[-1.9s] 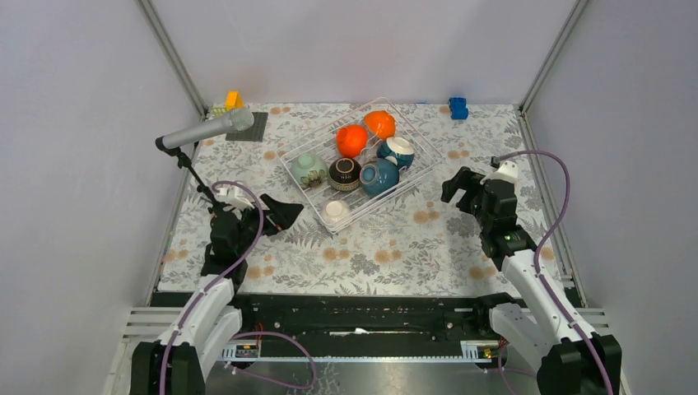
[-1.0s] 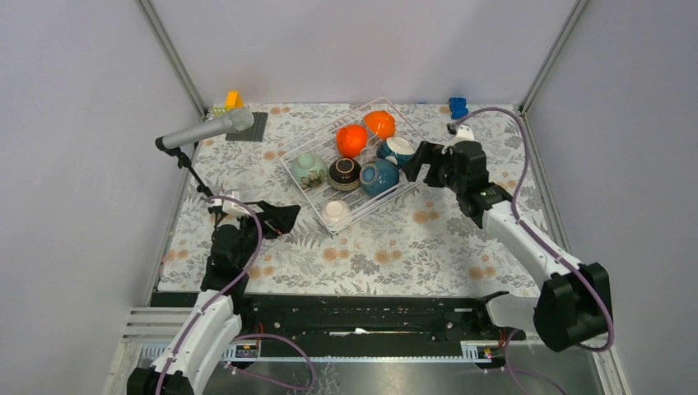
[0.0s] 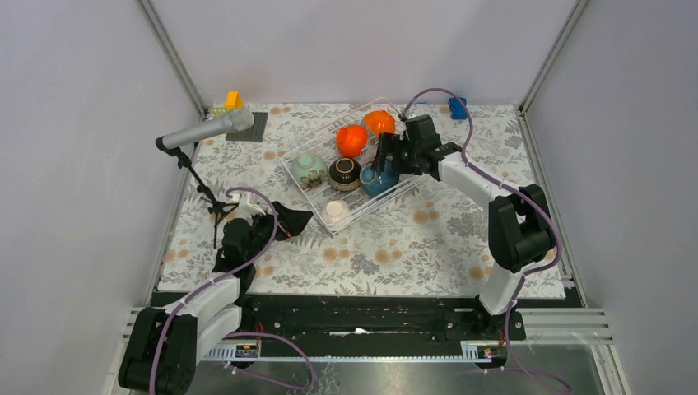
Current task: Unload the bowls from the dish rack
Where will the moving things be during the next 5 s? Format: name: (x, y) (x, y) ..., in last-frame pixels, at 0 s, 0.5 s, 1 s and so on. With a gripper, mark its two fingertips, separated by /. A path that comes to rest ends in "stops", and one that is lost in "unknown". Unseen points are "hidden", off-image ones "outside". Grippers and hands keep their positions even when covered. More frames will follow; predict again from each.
blue bowl with tan interior: (380, 177) (376, 178) (373, 180) (369, 181) (369, 181) (398, 163) hidden (485, 156) stops
robot's right gripper: (372, 168)/(398, 170) (373, 173)/(395, 173) (366, 175)/(388, 175) (364, 176)/(371, 177) (359, 180)/(359, 180) (378, 157)/(378, 157) (463, 152)/(463, 152) (479, 142)/(479, 142) (469, 153)/(469, 153) (460, 135)/(481, 137) (383, 154)/(407, 143)

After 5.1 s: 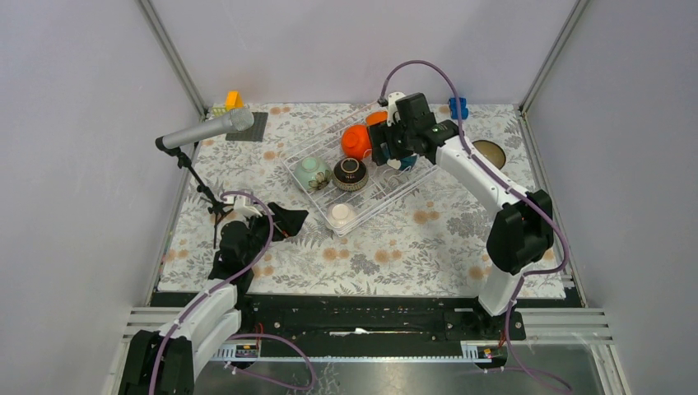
teal and white bowl: (398, 154) (398, 154) (398, 154) hidden hidden hidden hidden (409, 145) stops
robot's right gripper: (373, 158)/(399, 148) (367, 167)/(394, 158) (388, 163)/(411, 146) (387, 161)/(409, 142) (388, 163)/(409, 143) (394, 164)/(413, 142) (400, 158)/(418, 138) (406, 151)/(420, 138) (415, 138)/(417, 137) (412, 140)/(420, 132) (424, 135)/(424, 135)

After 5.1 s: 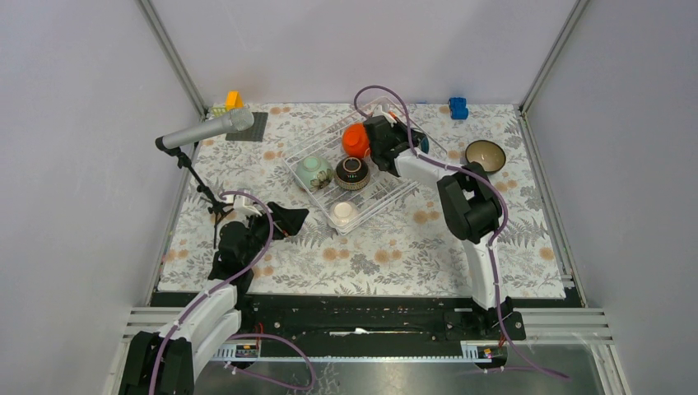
teal and white bowl: (413, 142) (417, 134) (450, 117) (493, 132) (486, 148) (487, 152) stops
robot's right gripper: (424, 135)/(424, 135) (428, 125)/(428, 125) (482, 115)/(482, 115) (505, 147)/(505, 147) (496, 165)/(496, 165) (496, 163)/(501, 169) (492, 153)/(506, 171) (501, 146)/(516, 165) (452, 143)/(474, 156) (379, 159)/(403, 159) (353, 188)/(375, 184)

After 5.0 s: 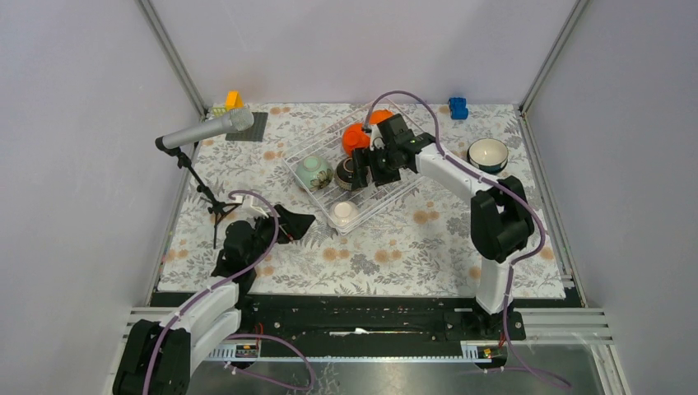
small white bowl with patterned interior: (345, 212) (345, 212) (345, 212) (346, 210) (349, 209) (349, 207) (349, 207) (349, 200) (350, 193) (361, 178) hidden
robot's left gripper: (298, 218)/(314, 215) (309, 233)/(316, 231) (319, 226)/(323, 224) (331, 220)/(334, 219) (334, 219)/(336, 217) (334, 219)/(336, 217) (334, 219)/(336, 217) (333, 221)/(336, 219) (327, 216)/(331, 214) (316, 213)/(322, 211) (317, 205)/(325, 203)
robot's right gripper: (352, 189)/(375, 184) (348, 204)/(369, 200) (344, 208)/(364, 204) (343, 210)/(364, 206) (342, 209)/(362, 206) (346, 202)/(359, 201) (344, 203)/(358, 201) (343, 203)/(354, 202) (345, 195)/(357, 193) (373, 164)/(388, 159) (416, 158)/(433, 155)

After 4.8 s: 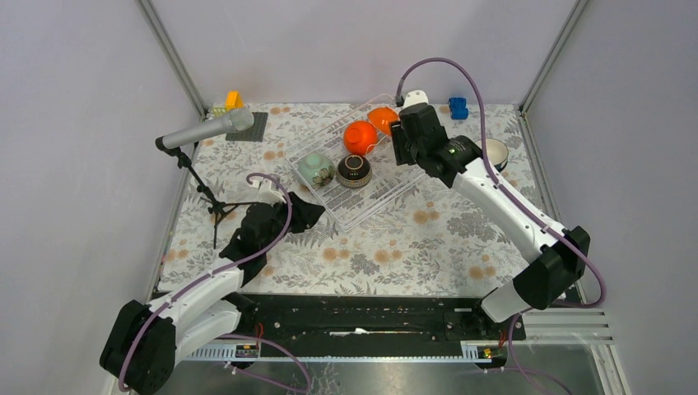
small white bowl with patterned interior: hidden hidden (442, 207) (444, 209) (444, 210) (460, 210) (473, 210) (473, 210) (473, 210) hidden hidden
robot's right gripper: (401, 151)/(418, 147) (445, 182)/(460, 178) (444, 203)/(456, 198) (435, 214)/(454, 205) (426, 214)/(435, 211) (447, 206)/(455, 205) (453, 199)/(469, 200) (400, 171)/(422, 169) (379, 138)/(406, 129) (379, 134)/(402, 117) (377, 128)/(398, 110)

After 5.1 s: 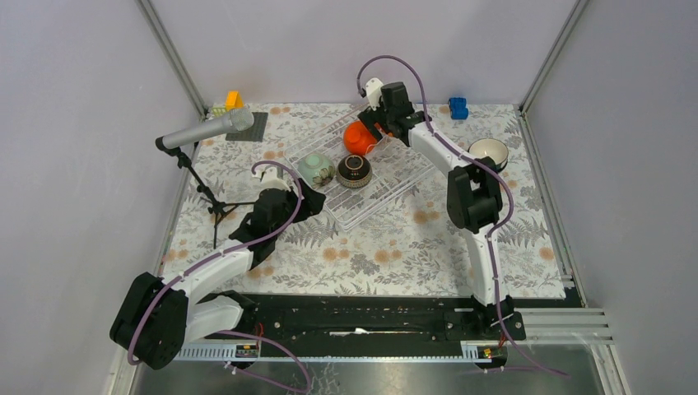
orange bowl with white interior: (383, 122) (383, 122) (386, 121) (393, 110) (363, 145) (348, 152) (343, 159) (343, 160) (310, 174) (284, 203) (279, 202)
robot's left gripper: (305, 201)/(324, 195) (302, 198)/(322, 192) (301, 196)/(320, 190) (302, 194)/(321, 189) (325, 182)/(343, 177) (330, 176)/(344, 170) (325, 170)/(338, 161) (328, 165)/(328, 165) (292, 179)/(292, 179) (262, 216)/(262, 216) (262, 215)/(262, 215)
robot's right gripper: (376, 129)/(397, 110) (375, 130)/(393, 113) (381, 125)/(397, 111) (386, 108)/(407, 98) (357, 143)/(373, 144) (353, 147)/(362, 152) (349, 155)/(356, 160) (349, 158)/(356, 162) (359, 160)/(378, 162) (385, 160)/(411, 166) (379, 156)/(405, 158)

